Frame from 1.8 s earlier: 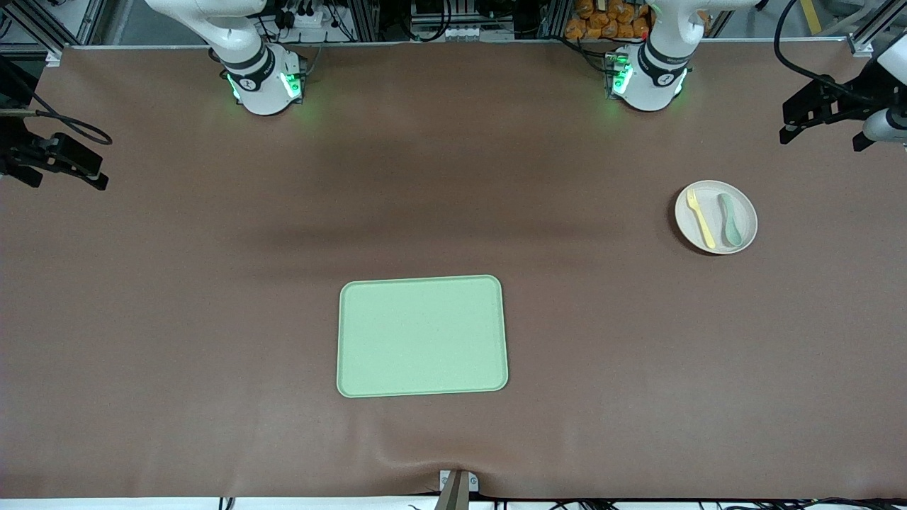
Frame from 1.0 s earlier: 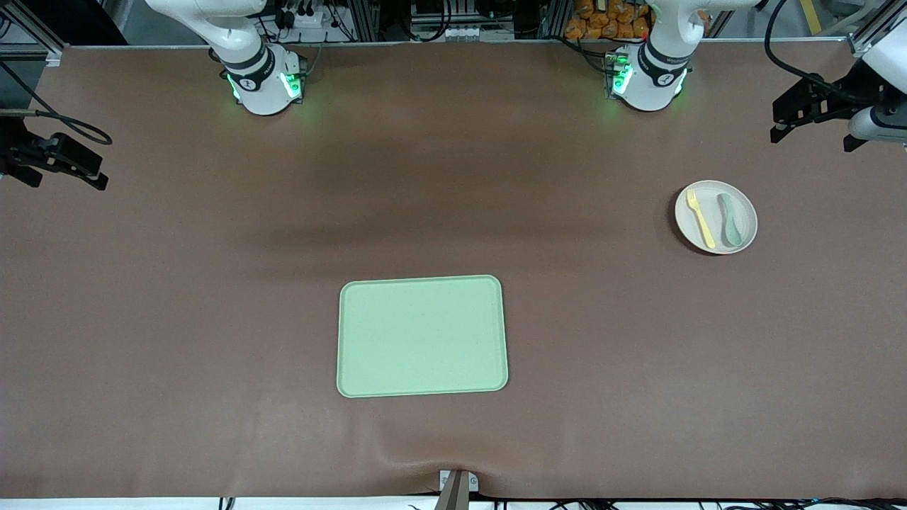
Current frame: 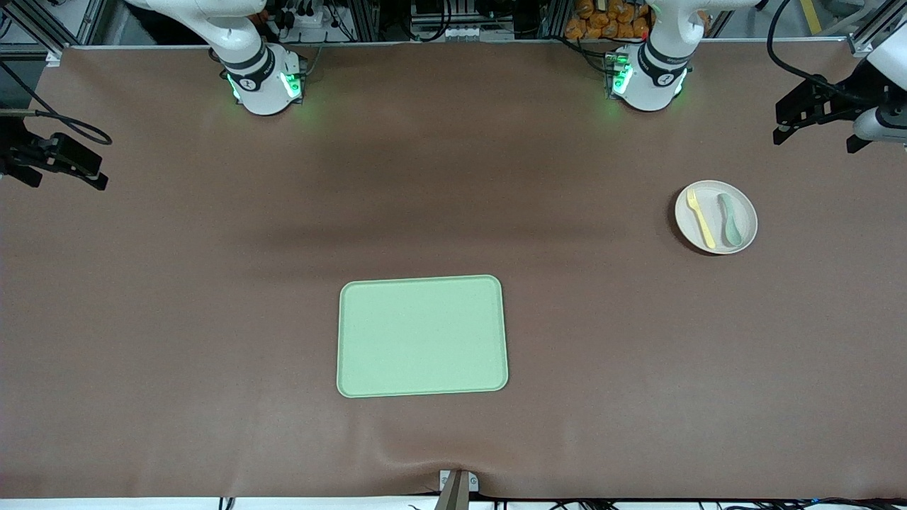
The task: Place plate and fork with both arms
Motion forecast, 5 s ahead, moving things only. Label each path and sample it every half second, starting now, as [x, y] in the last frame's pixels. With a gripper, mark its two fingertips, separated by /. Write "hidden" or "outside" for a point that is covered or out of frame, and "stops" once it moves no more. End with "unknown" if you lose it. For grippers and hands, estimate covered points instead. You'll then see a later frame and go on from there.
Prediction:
robot's left gripper: [778, 140]/[846, 147] [778, 140]/[846, 147] [778, 140]/[846, 147] [778, 140]/[846, 147] [809, 186]/[868, 184] [801, 209]/[854, 205] [783, 227]/[828, 220] [772, 219]/[809, 220] [762, 214]/[795, 218] [744, 218]/[775, 224] [748, 222]/[764, 226]

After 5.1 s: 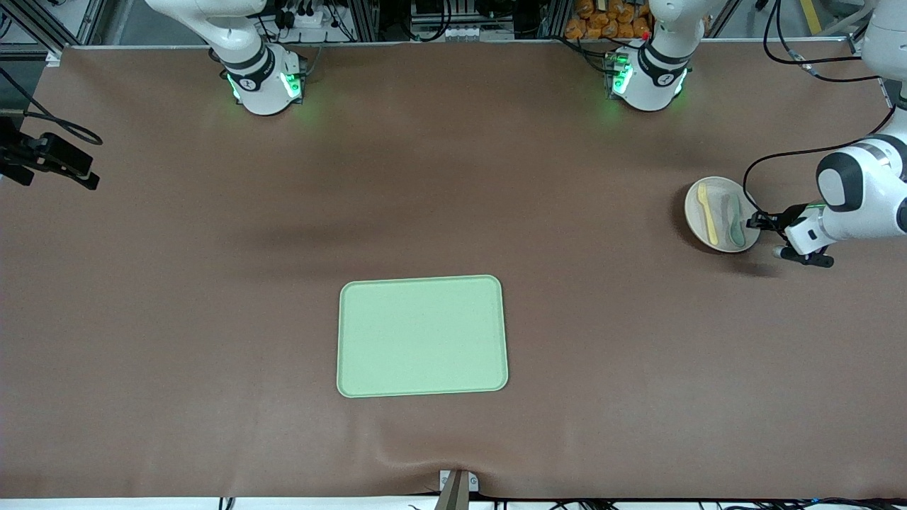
round beige plate: [723, 214] [711, 237] [701, 262] [631, 284] [542, 304] [470, 322] [449, 329] [442, 325] stops
yellow fork: [707, 214] [702, 234] [689, 260] [618, 283] [530, 306] [457, 324] [438, 330] [430, 327] stops
pale green spoon: [735, 218] [728, 241] [719, 265] [649, 285] [561, 303] [488, 319] [469, 324] [461, 322] [457, 319] stops
robot's left gripper: [749, 224]/[759, 226] [750, 243]/[751, 243] [748, 269]/[750, 270] [683, 291]/[685, 292] [568, 296]/[570, 296] [504, 314]/[506, 314] [486, 319]/[488, 319] [479, 317]/[481, 317] [470, 320]/[483, 320] [462, 331]/[499, 331] [538, 321]/[582, 317]
robot's right gripper: [34, 180]/[95, 184] [33, 180]/[94, 184] [33, 180]/[94, 184] [32, 180]/[93, 184] [32, 180]/[93, 184] [32, 180]/[93, 184] [32, 180]/[93, 184] [38, 184]/[98, 188] [53, 195]/[111, 199] [90, 212]/[143, 214] [178, 252]/[231, 242]

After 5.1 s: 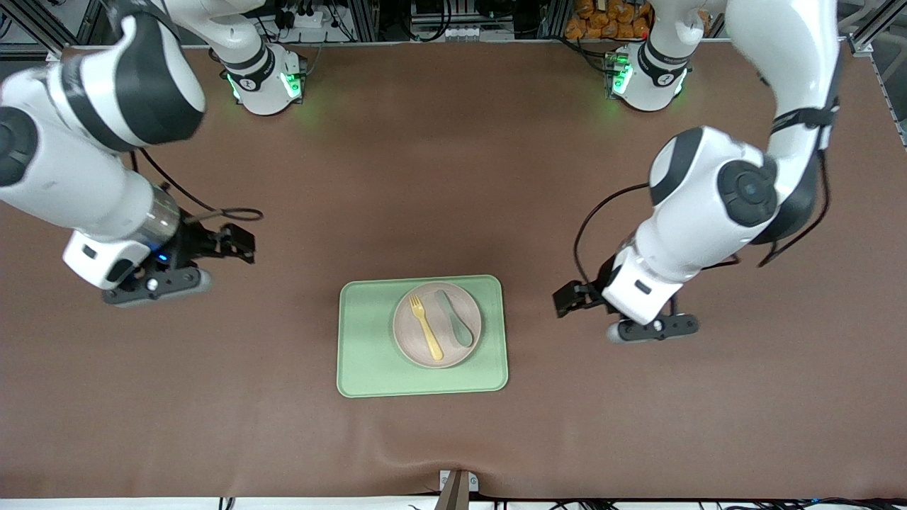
yellow fork: [427, 327] [427, 327] [427, 327] [427, 327] [427, 327] [427, 327] [427, 327] [427, 329] [425, 333] [395, 347] [374, 345]
robot's left gripper: [563, 311]/[609, 307] [641, 265]/[694, 263] [709, 206]/[768, 203] [774, 147]/[840, 146] [773, 143]/[840, 147] [770, 142]/[836, 147] [766, 142]/[832, 147] stops
robot's right gripper: [200, 272]/[252, 260] [304, 319]/[348, 303] [348, 334]/[385, 319] [395, 337]/[421, 326] [405, 332]/[427, 322] [407, 330]/[428, 321] [413, 327]/[432, 319] [419, 324]/[426, 321] [420, 329]/[425, 327] [393, 340]/[399, 339] [362, 337]/[368, 336]

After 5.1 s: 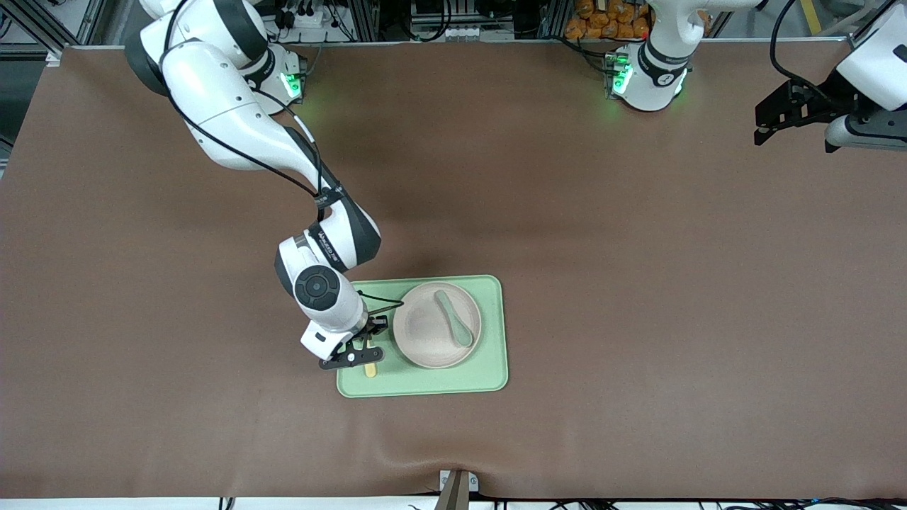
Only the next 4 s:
robot's right gripper: [361, 337]/[367, 336] [355, 336]/[377, 333] [332, 344]/[372, 341] [274, 337]/[318, 336] [191, 281]/[247, 279] [72, 213]/[134, 213] [78, 189]/[136, 189] [39, 180]/[101, 181] [29, 181]/[93, 183]

